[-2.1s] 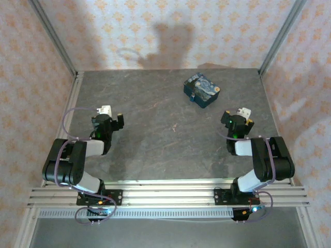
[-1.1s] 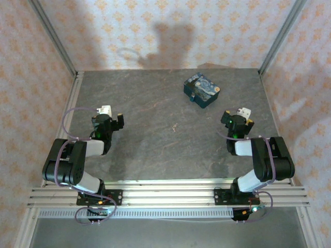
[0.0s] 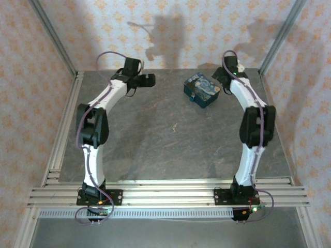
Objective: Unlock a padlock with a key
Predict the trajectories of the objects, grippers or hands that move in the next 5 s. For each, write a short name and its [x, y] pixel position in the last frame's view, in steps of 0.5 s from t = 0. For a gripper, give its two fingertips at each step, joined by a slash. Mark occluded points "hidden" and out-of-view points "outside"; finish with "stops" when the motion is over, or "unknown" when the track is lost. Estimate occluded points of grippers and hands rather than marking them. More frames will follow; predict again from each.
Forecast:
blue Starry Night tin box: [202, 90] [200, 93] [187, 101] [179, 104] [176, 102] [163, 109] [150, 117] [147, 118] stops
small blue padlock: [192, 99] [190, 101] [179, 109] [171, 114] [170, 113] [160, 121] [150, 130] [148, 132] stops
robot's left gripper: [137, 78]/[154, 79] [149, 91]/[165, 91] [146, 101]/[160, 102] [158, 89]/[167, 89] [163, 94]/[169, 93] [133, 105]/[140, 104] [131, 118]/[137, 116] [126, 112]/[137, 111] [173, 117]/[180, 122] [177, 124]/[182, 129] [174, 122]/[178, 125]
robot's right gripper: [215, 77]/[231, 84] [193, 75]/[207, 78] [172, 91]/[186, 88] [188, 85]/[205, 87] [178, 100]/[190, 105] [151, 104]/[162, 106] [149, 114]/[161, 115] [168, 108]/[182, 111] [200, 130]/[214, 136] [201, 134]/[215, 140] [201, 134]/[214, 140]

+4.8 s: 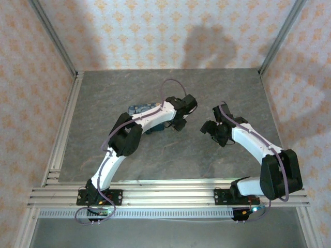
small silver keys on a ring: hidden hidden hidden hidden hidden hidden [173, 132] hidden [174, 119] stops
robot's left gripper: [175, 123]/[179, 127] [175, 124]/[178, 127] [177, 126]/[178, 127] [177, 126]/[177, 126] [177, 126]/[177, 126] [177, 127]/[177, 127] [178, 124]/[178, 124] [174, 113]/[174, 113] [176, 118]/[176, 118] stops
robot's right gripper: [201, 133]/[214, 139] [201, 134]/[214, 140] [201, 133]/[214, 139] [201, 132]/[214, 138] [200, 133]/[212, 140] [199, 131]/[210, 139] [198, 130]/[209, 137] [191, 119]/[199, 126] [183, 111]/[187, 114] [177, 116]/[180, 118] [177, 116]/[179, 118]

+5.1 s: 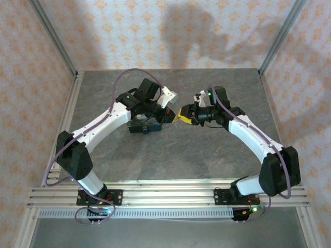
small silver keys on a ring: [176, 119] [176, 119] [174, 118] [169, 116] [168, 108] [168, 105] stops
robot's left gripper: [177, 119]/[177, 119] [177, 118]/[177, 118] [168, 112]/[174, 117] [144, 106]/[159, 112] [161, 104]/[165, 109] [166, 105]/[167, 107] [166, 106]/[167, 107] [166, 108]/[166, 108] [166, 109]/[166, 109] [166, 109]/[166, 109] [166, 104]/[167, 106]
robot's right gripper: [177, 116]/[179, 118] [177, 115]/[177, 115] [180, 115]/[180, 115] [172, 109]/[172, 109] [168, 101]/[168, 101] [168, 100]/[168, 100] [168, 101]/[168, 101] [168, 101]/[168, 100] [168, 102]/[171, 99] [166, 104]/[166, 103] [168, 103]/[168, 103]

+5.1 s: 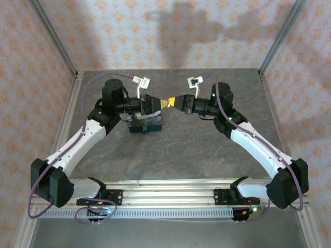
small silver keys on a ring: [169, 105] [169, 103] [167, 103] [167, 104] [166, 104] [166, 104] [165, 104] [165, 105] [165, 104] [154, 110] hidden
robot's left gripper: [166, 103]/[167, 105] [166, 101]/[167, 102] [167, 101]/[168, 102] [167, 103]/[167, 103] [165, 105]/[165, 105] [165, 105]/[165, 105] [165, 105]/[165, 105] [164, 105]/[165, 105] [164, 105]/[164, 105] [154, 108]/[154, 108] [111, 118]/[111, 118]
robot's right gripper: [168, 103]/[168, 103] [169, 99]/[169, 99] [167, 99]/[167, 99] [166, 99]/[166, 99] [165, 101]/[165, 101] [166, 100]/[166, 100] [165, 100]/[165, 100] [164, 101]/[164, 101] [164, 101]/[164, 100] [168, 99]/[175, 98] [159, 111]/[168, 112]

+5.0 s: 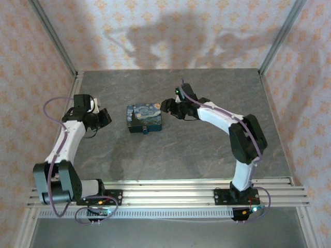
blue Starry Night tin box: [144, 118] [156, 116] [168, 113] [177, 112] [177, 111] [176, 112] [176, 117] stops
small blue padlock: [145, 132] [157, 129] [169, 127] [178, 125] [178, 125] [176, 126] [175, 131] hidden hidden hidden hidden
robot's left gripper: [111, 118]/[112, 118] [138, 122]/[138, 122] [161, 116]/[161, 116] [156, 119]/[157, 119] [157, 116]/[158, 116] [160, 115]/[160, 115] [159, 119]/[159, 119] [145, 126]/[145, 126] [142, 132]/[142, 132] [141, 136]/[141, 136] [142, 136]/[142, 136]
robot's right gripper: [159, 111]/[168, 112] [163, 116]/[171, 119] [180, 123]/[187, 125] [182, 125]/[190, 126] [189, 111]/[198, 113] [184, 114]/[191, 115] [183, 121]/[192, 123] [174, 133]/[184, 132] [164, 134]/[173, 133] [166, 133]/[174, 132] [169, 132]/[176, 131]

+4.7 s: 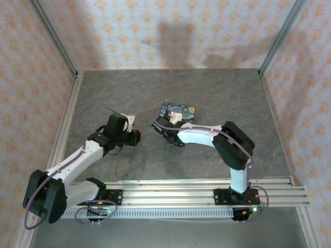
blue Starry Night tin box: [177, 118] [177, 116] [175, 116] [173, 117] [172, 118] [174, 120] [173, 121] [170, 121] [170, 121] [171, 119] [170, 117]
small silver keys on a ring: hidden hidden hidden [156, 142] [158, 142] [161, 139] [165, 134] [166, 134] hidden hidden hidden
robot's left gripper: [141, 136]/[141, 136] [142, 137]/[142, 137] [144, 138]/[144, 138] [154, 142]/[154, 142] [159, 142]/[159, 142] [161, 139]/[161, 139] [166, 135]/[166, 135] [166, 136]/[166, 136] [156, 135]/[156, 135] [147, 138]/[147, 138] [146, 139]/[146, 139]
robot's right gripper: [168, 133]/[176, 132] [169, 131]/[176, 131] [172, 131]/[174, 131] [169, 131]/[171, 130] [169, 131]/[170, 131] [171, 128]/[172, 128] [170, 129]/[170, 129] [170, 128]/[170, 128] [167, 134]/[168, 134] [160, 135]/[169, 134] [161, 131]/[170, 130]

